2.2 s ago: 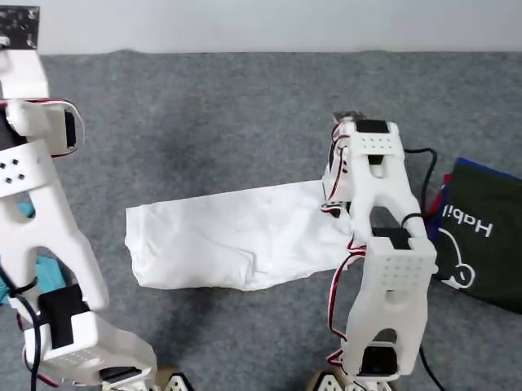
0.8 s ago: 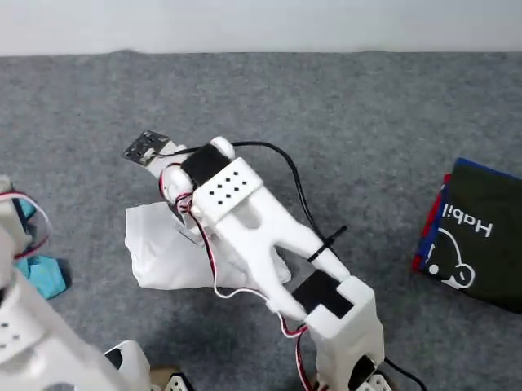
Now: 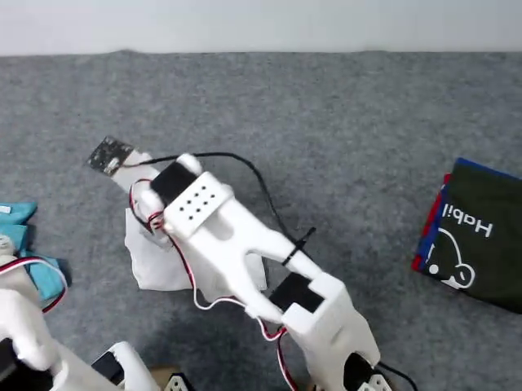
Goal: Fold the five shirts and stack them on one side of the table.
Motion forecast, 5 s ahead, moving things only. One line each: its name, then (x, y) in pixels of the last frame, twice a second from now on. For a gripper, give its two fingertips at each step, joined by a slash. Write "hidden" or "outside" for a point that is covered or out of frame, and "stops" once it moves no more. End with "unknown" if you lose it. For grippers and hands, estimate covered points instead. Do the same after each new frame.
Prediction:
left gripper: (20, 301)/(10, 306) (37, 318)/(27, 323) (44, 324)/(35, 329) (51, 329)/(41, 334) (52, 331)/(42, 335) stops
right gripper: (162, 232)/(167, 228) (153, 238)/(158, 233) (153, 231)/(158, 226) (154, 227)/(159, 222) (159, 234)/(164, 229) (164, 241)/(169, 236) (185, 219)/(191, 214) (245, 202)/(252, 198) (215, 199)/(221, 194) (194, 217)/(200, 212) (174, 235)/(179, 230)

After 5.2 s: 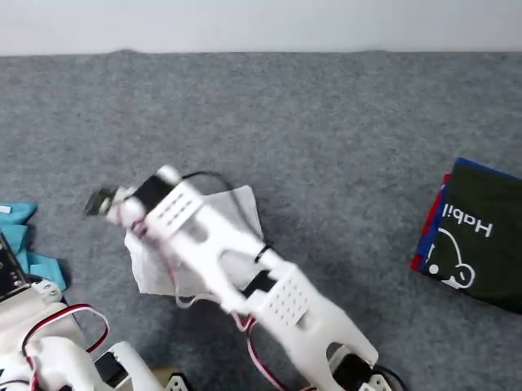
right gripper: (166, 243)/(170, 237) (164, 231)/(169, 225) (163, 220)/(168, 214) (155, 214)/(160, 208) (141, 219)/(146, 212) (151, 225)/(156, 218) (193, 196)/(199, 190) (199, 201)/(205, 195) (205, 207)/(211, 201) (204, 202)/(209, 197) (169, 219)/(174, 213)

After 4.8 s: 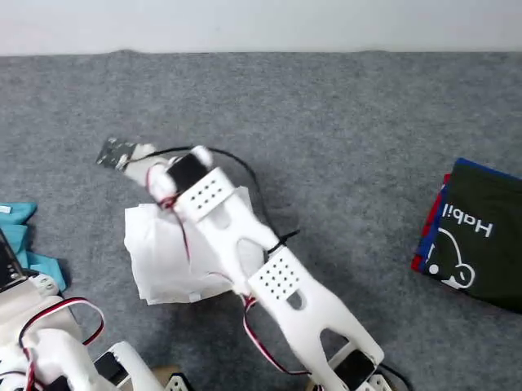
left gripper: (51, 327)/(42, 332) (51, 327)/(42, 332) (51, 327)/(42, 332) (51, 327)/(42, 332) (49, 328)/(39, 333) (42, 332)/(32, 337) (46, 331)/(36, 335) (66, 305)/(53, 309) (92, 258)/(72, 256) (130, 244)/(102, 236) (136, 239)/(110, 231)
right gripper: (177, 213)/(182, 207) (157, 229)/(162, 222) (151, 215)/(156, 208) (141, 224)/(148, 214) (149, 229)/(160, 215) (175, 264)/(189, 250) (168, 235)/(182, 222) (225, 201)/(242, 190) (329, 187)/(348, 182) (371, 197)/(390, 196) (378, 199)/(398, 199)

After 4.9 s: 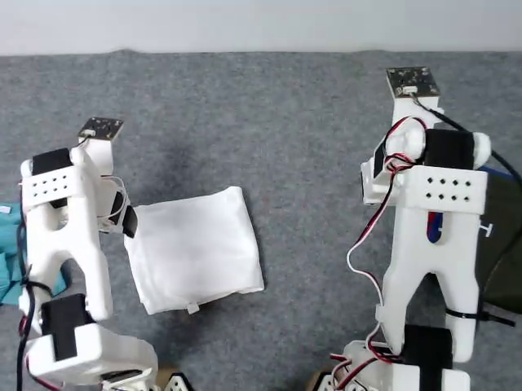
left gripper: (132, 238)/(106, 230) (150, 241)/(125, 234) (156, 237)/(132, 231) (163, 236)/(137, 230) (158, 234)/(144, 231) (150, 216)/(141, 214) (149, 201)/(139, 199) (158, 204)/(139, 202) (170, 239)/(148, 233) (177, 301)/(158, 291) (172, 275)/(152, 264)
right gripper: (378, 199)/(398, 199) (378, 199)/(398, 199) (378, 199)/(398, 199) (378, 199)/(398, 199) (378, 200)/(398, 200) (378, 200)/(398, 200) (378, 200)/(398, 200) (378, 200)/(398, 200) (379, 204)/(398, 204) (379, 212)/(399, 212) (379, 212)/(399, 212)

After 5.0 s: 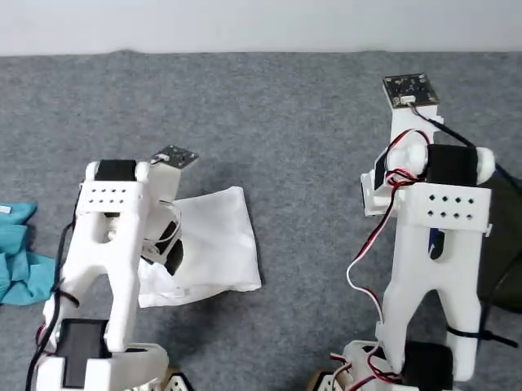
left gripper: (172, 275)/(152, 264) (176, 295)/(159, 284) (170, 268)/(152, 261) (159, 281)/(145, 276) (155, 289)/(143, 284) (153, 285)/(140, 280) (148, 275)/(135, 270) outside outside outside outside
right gripper: (379, 212)/(399, 212) (379, 212)/(399, 212) (329, 200)/(348, 196) (266, 209)/(284, 200) (237, 211)/(251, 203) (230, 205)/(243, 197) (224, 195)/(237, 187) (201, 230)/(214, 220) (177, 264)/(190, 252) (164, 261)/(177, 248) (156, 229)/(169, 218)

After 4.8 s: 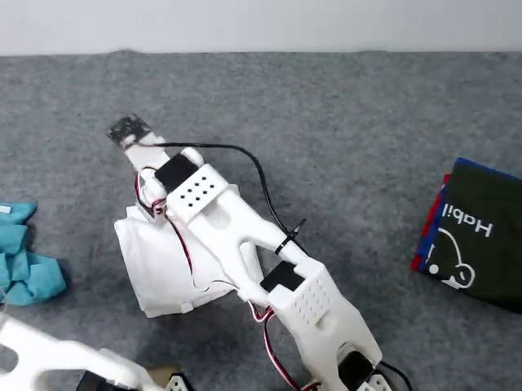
white shirt: (188, 251) (188, 251) (188, 252) (190, 251) (198, 244) stops
right gripper: (165, 224)/(179, 213) (143, 237)/(153, 227) (137, 227)/(147, 218) (203, 207)/(212, 199) (247, 191)/(257, 187) (209, 197)/(220, 191) (176, 217)/(187, 208) (149, 238)/(160, 228) (166, 245)/(177, 235) (182, 252)/(194, 242) (168, 264)/(181, 253)

